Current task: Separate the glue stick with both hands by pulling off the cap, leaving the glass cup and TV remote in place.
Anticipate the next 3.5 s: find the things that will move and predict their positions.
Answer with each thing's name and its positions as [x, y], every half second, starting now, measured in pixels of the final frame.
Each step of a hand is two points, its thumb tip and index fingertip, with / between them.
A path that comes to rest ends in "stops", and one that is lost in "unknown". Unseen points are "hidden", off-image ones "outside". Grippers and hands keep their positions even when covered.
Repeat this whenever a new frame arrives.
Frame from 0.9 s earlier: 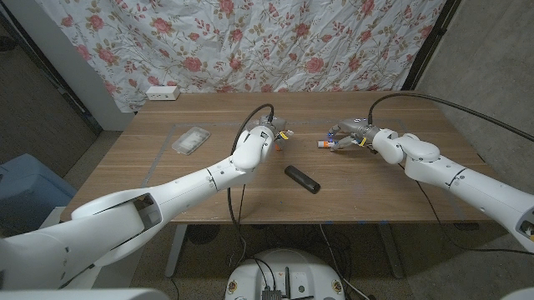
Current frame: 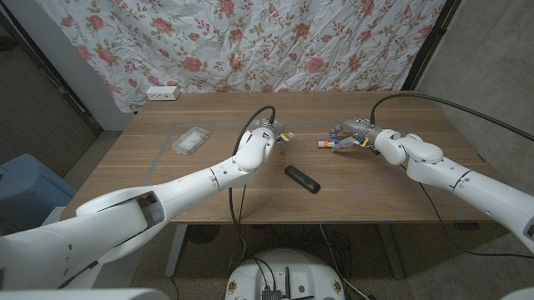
left robot hand: [283, 153]/[278, 139] [285, 154]/[279, 136] [286, 152]/[281, 131] [287, 147]/[283, 125] [287, 140]/[282, 120] [285, 133]/[276, 115] [281, 125]/[271, 110] [275, 120]/[263, 107]
right robot hand: [332, 150]/[330, 136] [332, 150]/[330, 135] [330, 150]/[329, 133] [326, 146]/[328, 129] [322, 141]/[326, 125] [319, 134]/[324, 122] [317, 127]/[322, 118] [319, 119]/[324, 114]

